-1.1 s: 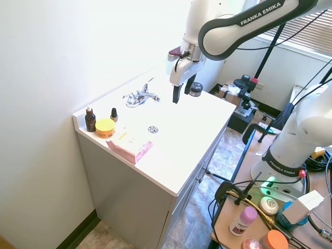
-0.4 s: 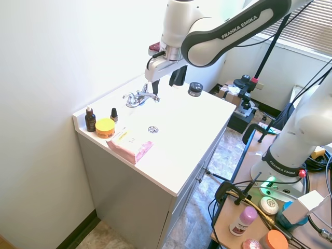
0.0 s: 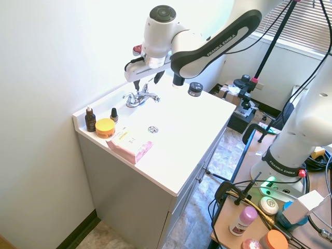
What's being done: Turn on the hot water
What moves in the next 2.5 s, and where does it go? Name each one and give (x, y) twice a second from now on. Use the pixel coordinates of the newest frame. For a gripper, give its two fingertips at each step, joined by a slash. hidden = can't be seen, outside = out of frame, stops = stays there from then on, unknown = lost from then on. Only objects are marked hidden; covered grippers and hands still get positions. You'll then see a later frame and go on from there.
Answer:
robot gripper: (138, 91)/(155, 84) (123, 91)/(141, 84) (124, 99)/(141, 92) (132, 104)/(149, 98) (132, 102)/(150, 96) (138, 98)/(155, 90)

